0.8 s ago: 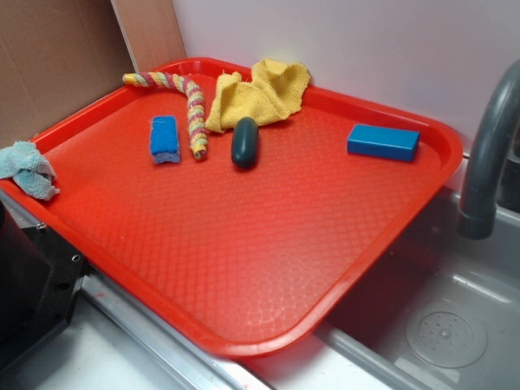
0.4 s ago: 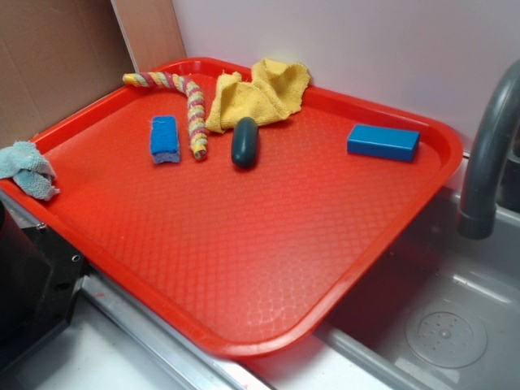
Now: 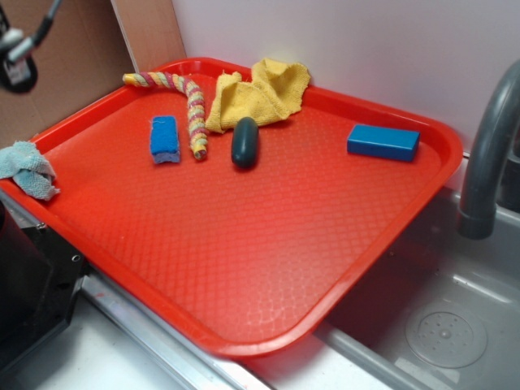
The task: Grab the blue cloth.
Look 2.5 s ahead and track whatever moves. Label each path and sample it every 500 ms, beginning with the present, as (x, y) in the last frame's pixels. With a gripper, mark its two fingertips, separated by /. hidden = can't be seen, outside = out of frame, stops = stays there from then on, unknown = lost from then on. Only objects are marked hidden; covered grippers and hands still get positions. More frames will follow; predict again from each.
light blue cloth: (28, 169) (30, 170) (32, 172) (33, 173) (29, 177) (50, 67)
black robot gripper: (0, 93)/(12, 89) (5, 131)/(30, 127) (9, 168)/(48, 165) (10, 177)/(49, 179) (5, 169)/(28, 185) (28, 67)/(52, 80)

